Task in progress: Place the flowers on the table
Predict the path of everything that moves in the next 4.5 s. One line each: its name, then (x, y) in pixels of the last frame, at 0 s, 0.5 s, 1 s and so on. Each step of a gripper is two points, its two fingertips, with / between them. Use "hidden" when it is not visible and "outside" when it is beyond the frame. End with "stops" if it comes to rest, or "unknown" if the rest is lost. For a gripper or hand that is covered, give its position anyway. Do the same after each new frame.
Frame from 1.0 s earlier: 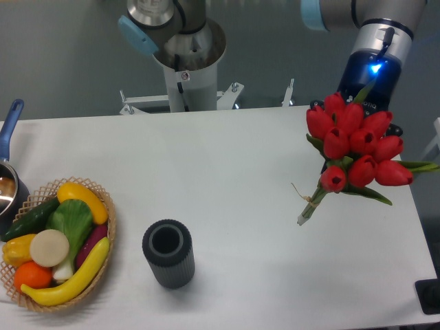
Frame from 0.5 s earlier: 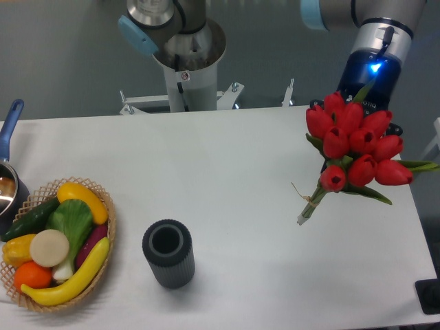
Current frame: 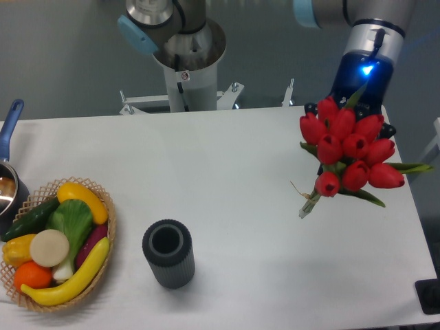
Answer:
red tulip bouquet: (349, 154) (322, 184) (301, 214) (307, 229) (303, 243) (297, 249) (295, 252) stops
dark ribbed cylindrical vase: (169, 253) (169, 253) (169, 253) (169, 253) (169, 253) (169, 253) (169, 253) (168, 251) (165, 247) (162, 244)
gripper: (336, 179)/(317, 173) (324, 194)/(306, 191) (312, 208)/(296, 206) (317, 220)/(304, 215) (311, 239)/(300, 233) (308, 244)/(292, 235) (311, 245)/(279, 226) (329, 233)/(292, 214) (351, 185)/(312, 164) (372, 143)/(335, 122)

